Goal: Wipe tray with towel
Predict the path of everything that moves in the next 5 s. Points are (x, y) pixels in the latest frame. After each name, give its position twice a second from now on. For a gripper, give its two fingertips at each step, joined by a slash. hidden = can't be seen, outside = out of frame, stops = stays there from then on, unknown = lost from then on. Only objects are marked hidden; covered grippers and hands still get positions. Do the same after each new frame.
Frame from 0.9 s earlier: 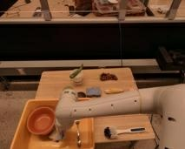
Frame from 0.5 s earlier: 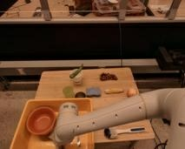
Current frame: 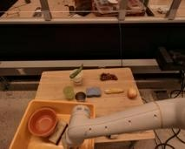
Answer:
small gray towel: hidden (74, 139) (72, 129) (69, 119) (67, 113) (66, 123) (64, 133) (72, 135) (78, 125) (73, 120) (64, 126)
robot's right gripper: (72, 146)/(68, 146) (79, 133)/(75, 134) (78, 119)/(74, 119) (75, 113)/(72, 113) (73, 109)/(70, 109) (67, 111)/(64, 112) (66, 127)/(62, 128) (77, 130)/(74, 131) (82, 121)/(79, 121) (77, 114)/(73, 114) (67, 124)/(63, 125)

